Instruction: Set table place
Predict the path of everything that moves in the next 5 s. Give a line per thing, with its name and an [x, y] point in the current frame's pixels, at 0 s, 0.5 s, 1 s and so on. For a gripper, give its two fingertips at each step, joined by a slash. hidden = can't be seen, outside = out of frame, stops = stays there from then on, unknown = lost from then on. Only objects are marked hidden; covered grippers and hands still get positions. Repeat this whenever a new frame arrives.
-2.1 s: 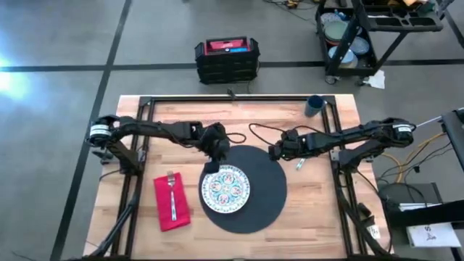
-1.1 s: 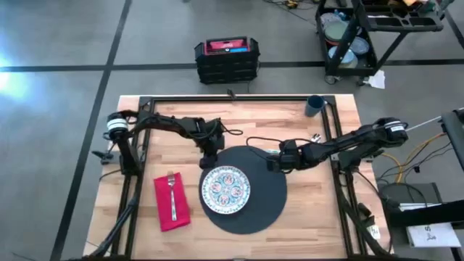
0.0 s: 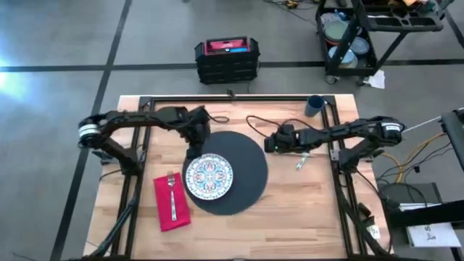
knife with patterned handle: [290, 154] hidden hidden hidden hidden hidden hidden hidden [297, 175] hidden [297, 175]
left gripper: [193, 152]/[201, 146] [193, 149]/[209, 138] [194, 149]/[211, 138] [195, 150]/[213, 138] [197, 150]/[214, 138] [199, 150]/[216, 138] [193, 151]/[212, 138] [183, 152]/[204, 139] [177, 155]/[200, 142] [181, 159]/[202, 148] [187, 160]/[206, 149]
right gripper: [268, 152]/[268, 146] [264, 164]/[264, 157] [274, 170]/[279, 167] [285, 176]/[295, 177] [288, 175]/[299, 176] [288, 173]/[301, 173] [277, 164]/[291, 161] [257, 150]/[274, 144] [257, 152]/[275, 151] [280, 169]/[300, 183] [290, 177]/[311, 193]

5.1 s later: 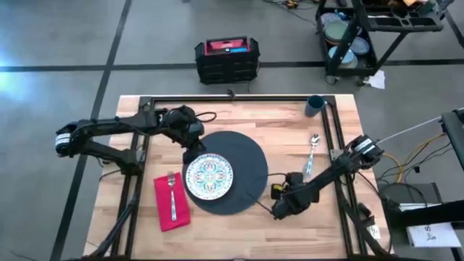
knife with patterned handle: [297, 175] [297, 175] hidden hidden hidden hidden [296, 173] [286, 172] [269, 170] [252, 168] [245, 167]
left gripper: [188, 160]/[207, 149] [190, 159]/[209, 149] [190, 159]/[209, 149] [190, 159]/[210, 149] [191, 159]/[211, 149] [191, 159]/[211, 149] [191, 159]/[211, 149] [193, 160]/[213, 149] [196, 160]/[216, 149] [200, 160]/[219, 149] [195, 162]/[219, 153]
right gripper: [291, 179]/[312, 195] [294, 180]/[310, 188] [295, 178]/[314, 189] [296, 177]/[318, 191] [299, 175]/[321, 191] [299, 175]/[320, 191] [296, 178]/[307, 184] [283, 178]/[289, 179] [267, 178]/[272, 178] [250, 177]/[255, 177] [243, 176]/[248, 176]

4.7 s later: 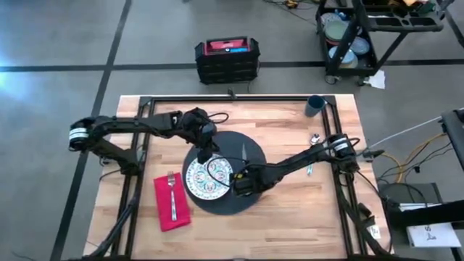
left gripper: [202, 160]/[220, 149] [191, 163]/[218, 153] [182, 160]/[217, 146] stops
right gripper: [243, 176]/[248, 176] [243, 176]/[248, 176] [243, 175]/[248, 175] [243, 176]/[248, 176] [243, 176]/[249, 176] [243, 177]/[251, 177] [262, 168]/[275, 170] [286, 157]/[304, 161] [301, 152]/[323, 158] [304, 157]/[326, 164] [299, 156]/[311, 160]

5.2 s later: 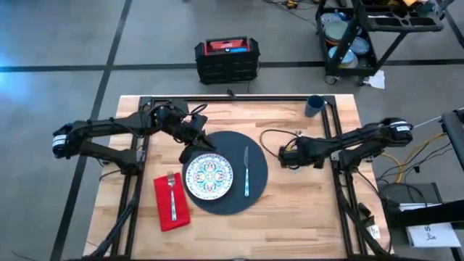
spoon with patterned handle: [298, 151] [264, 159] [256, 167] [256, 170] [255, 169] [255, 168] [257, 169] [258, 170] [257, 171] stops
left gripper: [183, 162]/[216, 149] [183, 162]/[216, 149] [183, 162]/[216, 149] [183, 162]/[216, 149] [187, 159]/[210, 147] [191, 157]/[204, 146] [193, 155]/[204, 147] [194, 153]/[203, 148] stops
right gripper: [296, 156]/[302, 157] [262, 165]/[267, 165] [253, 173]/[259, 173] [254, 175]/[259, 175] [253, 174]/[258, 174] [253, 174]/[258, 174] [254, 175]/[259, 175] [255, 176]/[260, 176] stops

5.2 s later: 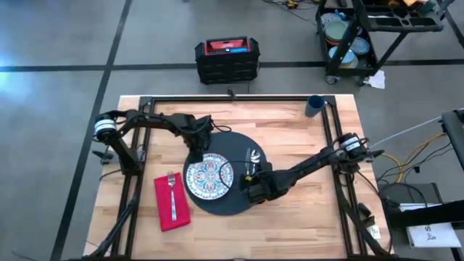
round dark placemat: [225, 173] [225, 173] [226, 174] [229, 176] [233, 178] [237, 179] [240, 181] stops
patterned plate: [210, 176] [210, 176] [211, 177] [214, 179] [216, 180] [220, 181] [223, 182] stops
knife with patterned handle: [247, 173] [247, 173] [249, 174] [251, 176] [255, 178] [259, 181] [262, 182] stops
spoon with patterned handle: [254, 173] [254, 173] [255, 174] [258, 176] [261, 178] [264, 181] [268, 183] [268, 182] [268, 182] [269, 179] [269, 178]
left gripper: [196, 153]/[201, 149] [196, 153]/[201, 149] [197, 154]/[202, 150] [199, 155]/[204, 152] [203, 157]/[208, 153] [207, 157]/[212, 154] [209, 157]/[215, 153] [201, 155]/[208, 149] [193, 153]/[202, 145] [175, 166]/[183, 159] [161, 191]/[168, 185]
right gripper: [252, 179]/[258, 179] [252, 179]/[259, 179] [254, 180]/[260, 180] [257, 182]/[263, 182] [260, 185]/[266, 185] [263, 187]/[269, 187] [265, 188]/[272, 188] [266, 188]/[272, 188] [266, 188]/[273, 188] [267, 185]/[275, 185] [266, 183]/[276, 184]

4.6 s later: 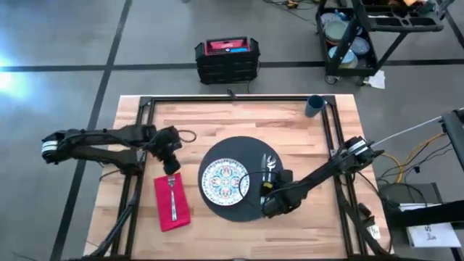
red folded napkin: [172, 202] [172, 202] [172, 202] [174, 198] [179, 191] [182, 183] [183, 180] [183, 178] stops
fork with patterned handle: [173, 196] [173, 196] [173, 196] [175, 193] [180, 186] [183, 178] [184, 175] [184, 173] [185, 172] stops
left gripper: [170, 170]/[178, 162] [159, 196]/[166, 191] [160, 202]/[166, 197] [163, 203]/[168, 199] [168, 194]/[172, 192] [171, 187]/[175, 185] [173, 183]/[176, 181] [174, 181]/[177, 178] stops
right gripper: [267, 184]/[276, 184] [265, 183]/[276, 183] [265, 176]/[277, 178] [264, 172]/[278, 174] stops

